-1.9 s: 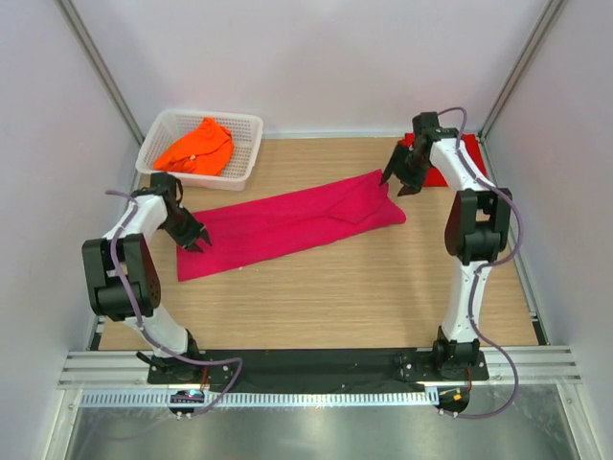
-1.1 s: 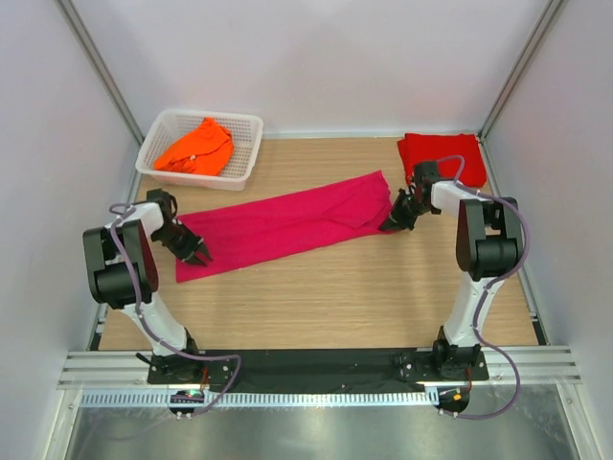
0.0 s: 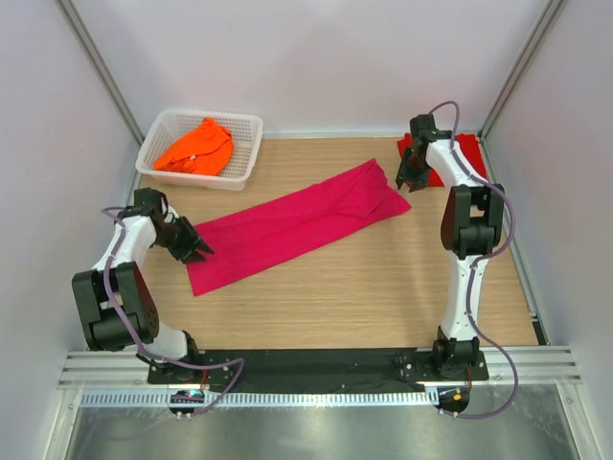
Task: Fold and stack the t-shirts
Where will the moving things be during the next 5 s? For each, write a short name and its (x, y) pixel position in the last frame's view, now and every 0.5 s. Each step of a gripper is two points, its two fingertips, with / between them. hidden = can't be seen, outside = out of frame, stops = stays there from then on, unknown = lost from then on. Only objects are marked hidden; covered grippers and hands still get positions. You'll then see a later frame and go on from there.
pink t-shirt: (293, 226) (291, 228) (289, 228) (287, 220) (285, 218) (292, 220) (316, 237) (319, 241) (312, 239) stops
robot's left gripper: (207, 258)/(212, 252) (202, 251)/(208, 245) (204, 251)/(210, 246) (208, 264)/(237, 251) (221, 253)/(240, 253) (235, 269)/(254, 268) (302, 303)/(325, 304) (295, 255)/(329, 256) (247, 234)/(274, 224) (240, 264)/(266, 256) (236, 291)/(259, 281)
robot's right gripper: (399, 188)/(409, 191) (337, 188)/(356, 198) (338, 193)/(357, 201) (330, 175)/(356, 172) (353, 167)/(386, 166) (369, 213)/(403, 212) (370, 197)/(402, 199) (352, 181)/(376, 182) (320, 174)/(343, 173) (318, 162)/(347, 161) (333, 285)/(356, 286)

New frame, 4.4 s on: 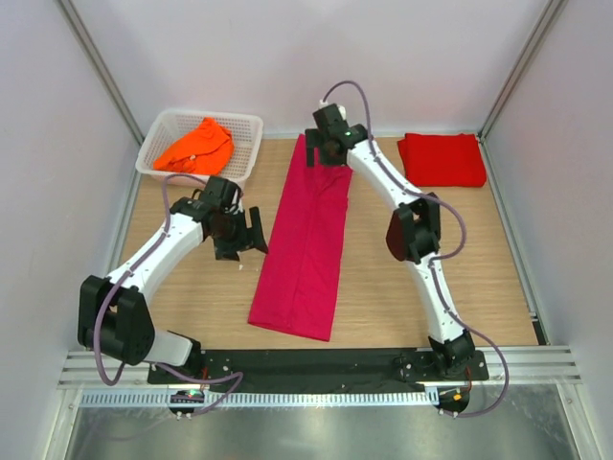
pink t-shirt: (308, 241) (308, 240) (308, 240) (309, 240) (309, 240) (310, 240) (313, 237) (319, 225) (321, 214) (321, 208) (321, 206)
robot's left gripper: (241, 258)/(267, 250) (237, 286)/(260, 277) (235, 308)/(259, 295) (242, 313)/(261, 303) (245, 318)/(263, 310) (256, 315)/(257, 315) (267, 323)/(267, 323) (279, 318)/(280, 317) (288, 232)/(288, 232) (289, 213)/(289, 212) (293, 206)/(293, 206)
robot's right gripper: (313, 165)/(341, 163) (333, 266)/(356, 267) (339, 309)/(357, 315) (331, 325)/(345, 332) (318, 328)/(330, 335) (323, 331)/(328, 333) (345, 338)/(345, 338) (358, 330)/(358, 330) (359, 245)/(359, 245) (353, 215)/(353, 215) (355, 212)/(355, 212)

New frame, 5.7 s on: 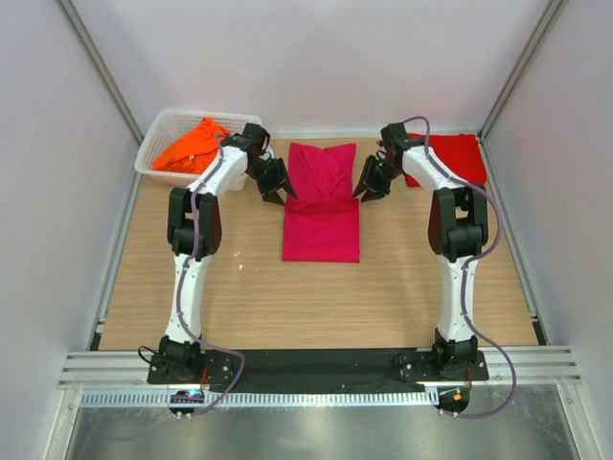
pink t-shirt: (322, 204) (322, 204) (322, 217) (323, 231) (319, 254) stops
robot's left gripper: (286, 203)/(297, 197) (272, 188)/(287, 183) (305, 242)/(310, 241) (303, 283)/(308, 282) (304, 253)/(316, 253) (301, 208)/(308, 206) (298, 212)/(303, 210) (297, 212)/(306, 208) stops
robot's right gripper: (355, 197)/(362, 200) (322, 219)/(334, 220) (338, 244)/(344, 244) (349, 274)/(357, 274) (351, 228)/(367, 232) (342, 193)/(342, 193) (345, 201)/(345, 201) (344, 201)/(352, 204) (333, 214)/(340, 218) (333, 218)/(339, 222) (333, 223)/(340, 228)

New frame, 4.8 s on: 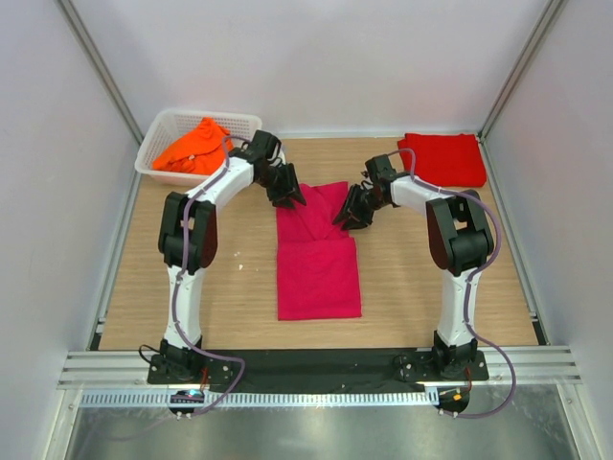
robot's left gripper: (296, 207)/(305, 203) (294, 209)/(303, 205) (291, 209)/(300, 205) (286, 204)/(294, 200) (282, 199)/(292, 194) (273, 215)/(287, 211) (271, 251)/(285, 247) (271, 303)/(289, 296) (274, 317)/(290, 305) (277, 319)/(291, 308) (280, 319)/(288, 311)
robot's right gripper: (334, 224)/(341, 229) (333, 218)/(338, 222) (340, 224)/(340, 224) (347, 227)/(347, 227) (347, 209)/(357, 212) (349, 218)/(364, 221) (355, 253)/(373, 257) (360, 307)/(379, 313) (354, 313)/(370, 326) (352, 309)/(365, 322) (354, 311)/(360, 317)

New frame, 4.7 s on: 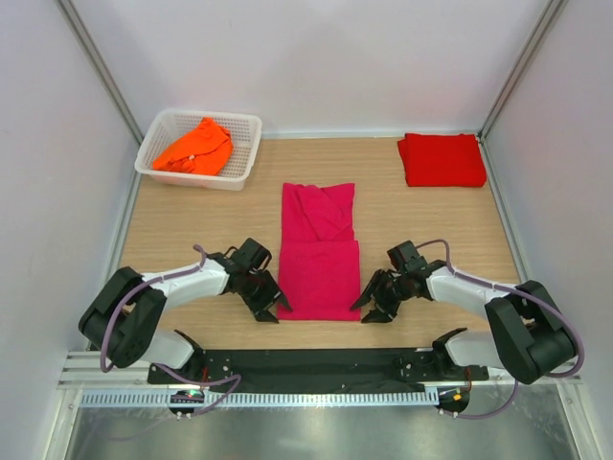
pink t-shirt: (319, 254) (319, 254) (319, 254) (319, 254) (319, 254) (319, 255) (323, 265) (324, 262) (320, 241) (320, 232) (320, 226)
robot's left gripper: (278, 320)/(290, 309) (280, 319)/(289, 311) (281, 319)/(289, 312) (282, 318)/(289, 312) (283, 317)/(289, 312) (286, 315)/(286, 314) (291, 327)/(291, 327) (294, 320)/(294, 320) (293, 232)/(293, 232) (293, 208)/(294, 208) (297, 196)/(298, 195)
robot's right gripper: (352, 309)/(363, 320) (351, 308)/(361, 318) (351, 310)/(363, 321) (350, 313)/(359, 322) (352, 311)/(360, 320) (358, 316)/(358, 316) (364, 329)/(364, 329) (369, 321)/(369, 321) (359, 239)/(359, 239) (357, 213)/(357, 213) (357, 200)/(357, 200)

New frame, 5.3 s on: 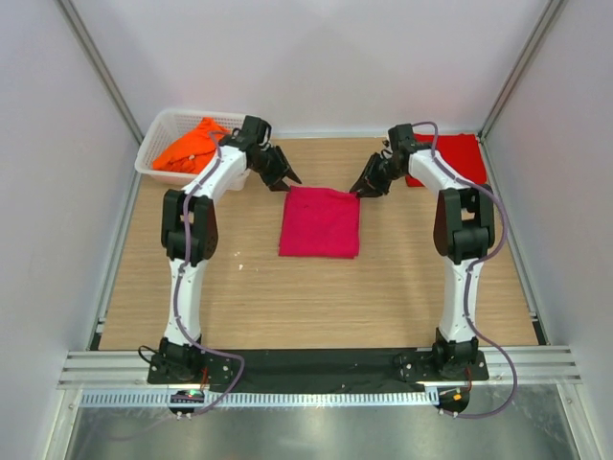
robot's left gripper: (292, 189)/(300, 182) (286, 176)/(293, 170) (308, 191)/(312, 187) (302, 187)/(305, 184) (297, 189)/(303, 185) (308, 194)/(313, 191) (306, 207)/(309, 204) (302, 207)/(311, 202) (299, 193)/(309, 187) (292, 213)/(302, 207) (285, 208)/(294, 202)
robot's right gripper: (352, 192)/(357, 196) (358, 181)/(367, 187) (343, 197)/(343, 197) (348, 194)/(348, 194) (358, 182)/(358, 182) (331, 233)/(331, 233) (341, 263)/(341, 263) (354, 235)/(365, 242) (344, 197)/(363, 205) (334, 202)/(348, 208) (333, 209)/(333, 209)

